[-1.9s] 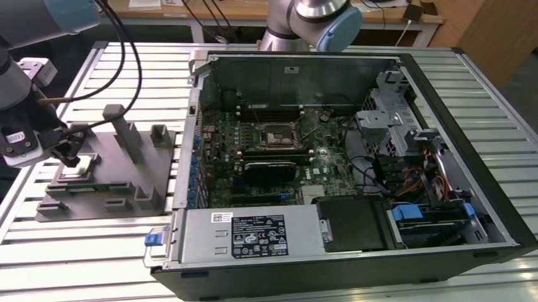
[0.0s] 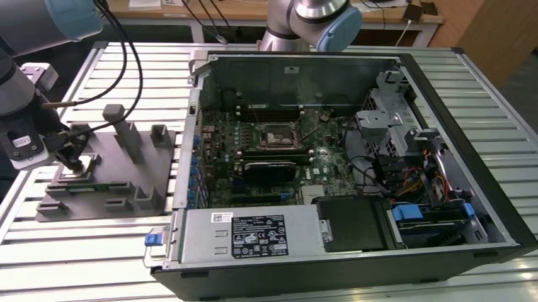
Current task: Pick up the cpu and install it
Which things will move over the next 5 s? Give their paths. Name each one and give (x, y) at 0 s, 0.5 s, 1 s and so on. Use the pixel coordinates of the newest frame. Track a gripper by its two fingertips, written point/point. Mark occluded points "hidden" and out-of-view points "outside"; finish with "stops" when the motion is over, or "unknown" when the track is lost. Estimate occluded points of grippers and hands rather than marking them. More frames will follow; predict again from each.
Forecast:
gripper: (84, 170)/(83, 170) (83, 170)/(83, 170) (83, 169)/(83, 169) (87, 169)/(78, 169) (92, 169)/(73, 169) (95, 168)/(69, 169) stops

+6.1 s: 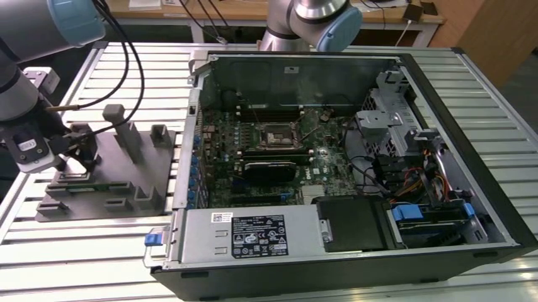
silver square CPU: (78, 167) (78, 167) (78, 167) (78, 167) (78, 167) (78, 167) (75, 164) (72, 161) (69, 158) (67, 156) (64, 153)
gripper: (97, 171)/(72, 171) (98, 170)/(73, 171) (98, 171)/(73, 171) (98, 171)/(73, 172) (97, 171)/(75, 172) (97, 170)/(74, 171) (94, 167)/(71, 168) (92, 165)/(69, 165) (91, 163)/(67, 163) (89, 160)/(65, 161) (87, 157)/(63, 158)

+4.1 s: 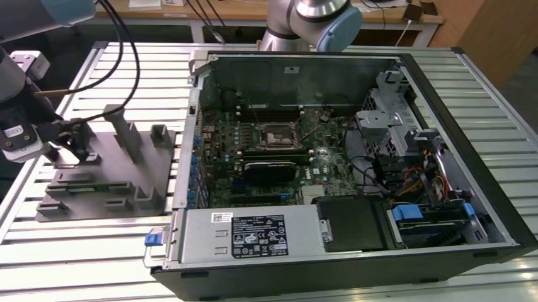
silver square CPU: (69, 158) (67, 155) (64, 152) (61, 149) (59, 146) (56, 143) (53, 140) (50, 137) (47, 134) (44, 130) (41, 126)
gripper: (90, 162)/(66, 163) (88, 160)/(64, 160) (86, 157)/(62, 157) (85, 154)/(60, 155) (83, 151)/(58, 152) (80, 148)/(55, 149) (78, 145)/(52, 145) (76, 142)/(50, 142) (74, 139)/(47, 139) (71, 135)/(45, 136) (69, 132)/(42, 133)

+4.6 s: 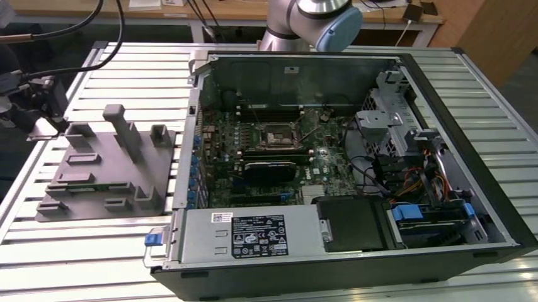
silver square CPU: (44, 129) (40, 126) (37, 122) (34, 118) (30, 114) (27, 110) (24, 106) (20, 101) (16, 95) (13, 91) (10, 86)
gripper: (71, 135)/(44, 135) (68, 131)/(41, 132) (66, 127)/(38, 128) (63, 124)/(35, 125) (60, 120)/(32, 121) (58, 116)/(29, 117) (55, 112)/(26, 113) (52, 107)/(22, 108) (49, 102)/(18, 104) (46, 98)/(15, 100) (43, 94)/(12, 96)

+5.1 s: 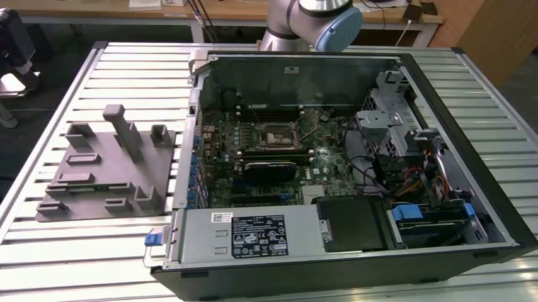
silver square CPU: (9, 86) (10, 86) (11, 86) (15, 86) (18, 86) (22, 86) (26, 86) (30, 86) (34, 86) (38, 86) (42, 86)
gripper: (43, 94)/(12, 95) (43, 94)/(12, 95) (45, 94)/(14, 95) (48, 94)/(17, 95) (52, 93)/(22, 95) (56, 93)/(26, 95) (59, 93)/(29, 95) (63, 93)/(32, 95) (67, 93)/(36, 95) (70, 93)/(40, 95) (74, 93)/(44, 95)

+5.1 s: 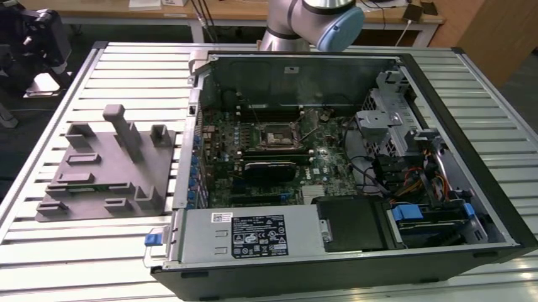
silver square CPU: (43, 86) (48, 86) (53, 85) (59, 85) (67, 85) (77, 85) (87, 84) (97, 84) (105, 84) (115, 83) (126, 83)
gripper: (75, 93)/(44, 95) (79, 93)/(48, 95) (83, 93)/(52, 95) (90, 93)/(59, 95) (98, 93)/(67, 94) (107, 93)/(77, 94) (116, 93)/(86, 94) (124, 92)/(94, 94) (132, 92)/(102, 94) (142, 92)/(112, 94) (152, 92)/(122, 94)

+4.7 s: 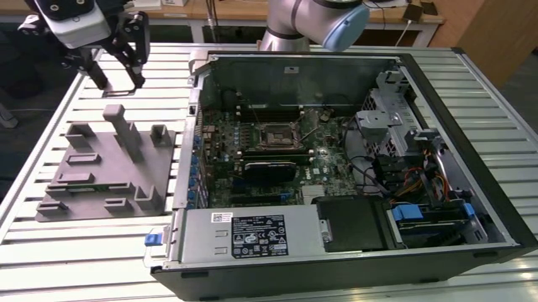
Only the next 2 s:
silver square CPU: (119, 83) (130, 83) (140, 83) (150, 83) (160, 83)
gripper: (146, 92)/(116, 94) (155, 92)/(126, 93) (165, 92)/(135, 93) (174, 92)/(145, 93) (184, 92)/(155, 93)

